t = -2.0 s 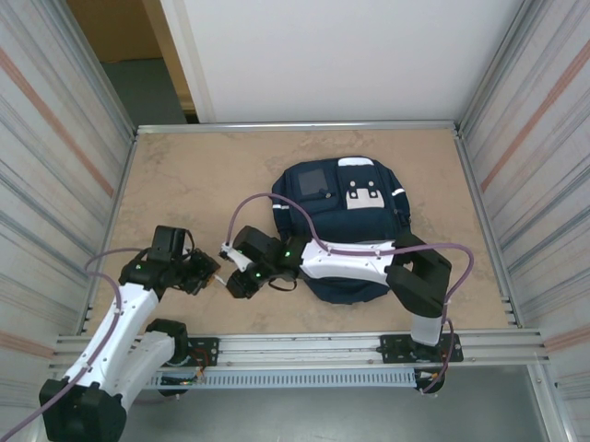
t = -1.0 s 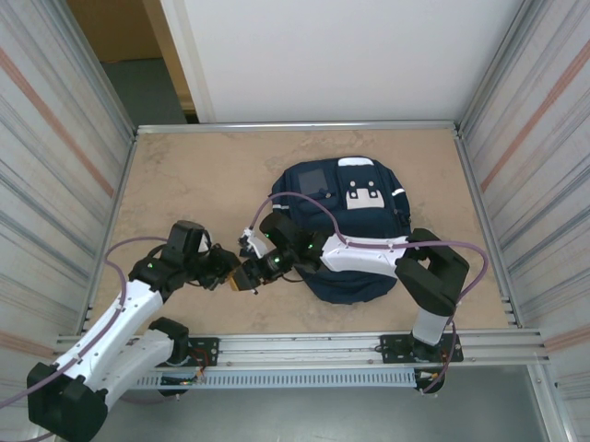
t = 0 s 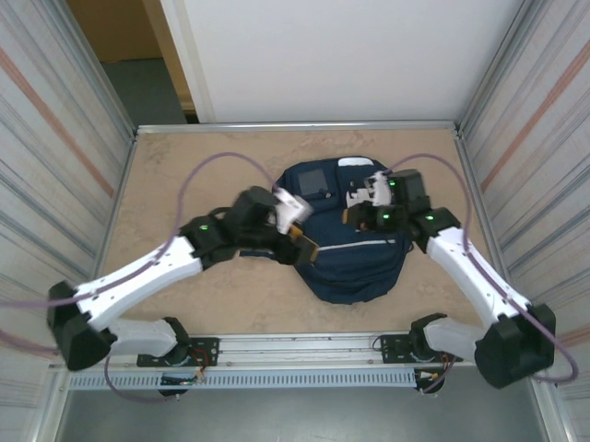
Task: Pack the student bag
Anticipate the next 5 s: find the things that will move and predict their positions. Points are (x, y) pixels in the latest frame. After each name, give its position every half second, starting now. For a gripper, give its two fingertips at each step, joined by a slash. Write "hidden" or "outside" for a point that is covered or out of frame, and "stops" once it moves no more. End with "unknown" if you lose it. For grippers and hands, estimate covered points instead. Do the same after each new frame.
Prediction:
navy blue backpack: (343, 227) (343, 227) (344, 225) (344, 225) (341, 232) (333, 231) (329, 233) (329, 233) (329, 233) (329, 232) (313, 231)
white marker pen: (359, 215) (406, 213) (401, 251) (367, 267) (360, 241) (351, 235) hidden hidden hidden hidden hidden
robot's left gripper: (300, 235)/(315, 250) (336, 241)/(343, 269) (344, 237)/(344, 238) (340, 217)/(341, 218) (346, 224)/(347, 225) (345, 224)/(345, 224) (341, 222)/(349, 228) (305, 229)/(318, 245) (303, 250)/(320, 251) (302, 257)/(317, 252) (306, 249)/(306, 249)
robot's right gripper: (345, 216)/(347, 217) (390, 230)/(393, 231) (387, 257)/(390, 258) (352, 275)/(354, 276) (352, 241)/(353, 243) (348, 223)/(355, 233) (374, 229)/(383, 240) (381, 238)/(394, 247) (367, 237)/(376, 242) (359, 242)/(369, 247) (345, 235)/(353, 237)

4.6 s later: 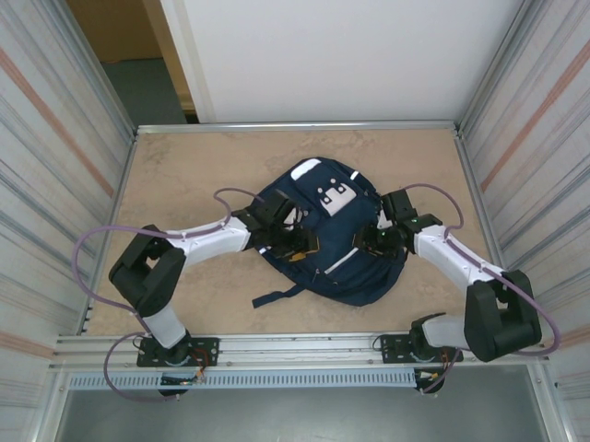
navy blue backpack: (329, 232) (309, 231) (289, 230) (289, 231) (289, 231) (289, 232) (282, 231) (273, 229) (276, 227) (279, 224) (281, 222)
robot's left gripper: (306, 256)/(317, 251) (302, 250)/(302, 250) (286, 253)/(286, 253) (290, 252)/(290, 252) (291, 252)/(291, 252) (293, 253)/(293, 253) (288, 250)/(288, 250) (273, 245)/(273, 245) (251, 223)/(260, 212) (247, 257)/(261, 245) (257, 247)/(257, 247)
robot's right gripper: (357, 244)/(367, 248) (339, 226)/(347, 228) (325, 223)/(338, 222) (306, 271)/(318, 268) (300, 272)/(314, 270) (301, 268)/(315, 268) (308, 264)/(308, 264) (328, 248)/(328, 248) (300, 264)/(300, 264) (276, 267)/(276, 267) (276, 268)/(276, 268)

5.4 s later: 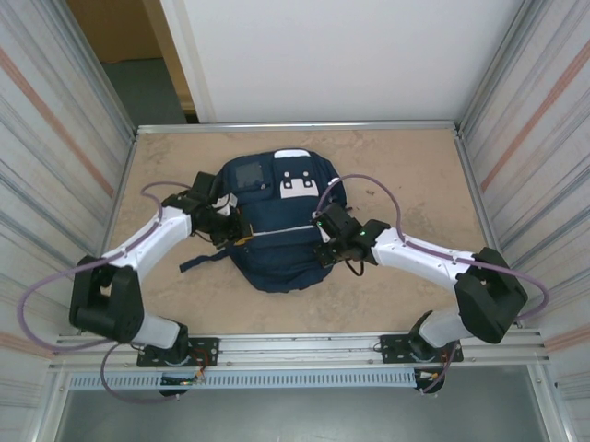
navy blue backpack: (280, 218) (286, 217) (278, 225) (275, 228) (272, 230) (275, 229) stops
robot's left gripper: (249, 238)/(250, 238) (226, 223)/(236, 217) (222, 250)/(234, 240) (226, 258)/(239, 247) (233, 253)/(233, 253) (240, 253)/(240, 253) (245, 252)/(246, 252) (252, 243)/(263, 239) (189, 228)/(224, 231) (168, 228)/(200, 225) (180, 213)/(210, 214)
robot's right gripper: (323, 251)/(323, 251) (295, 266)/(295, 266) (267, 276)/(267, 276) (263, 279)/(263, 279) (261, 282)/(261, 282) (300, 264)/(300, 264) (308, 254)/(311, 252) (340, 223)/(363, 219) (408, 221)/(444, 229) (412, 231)/(443, 241) (398, 207)/(428, 212)

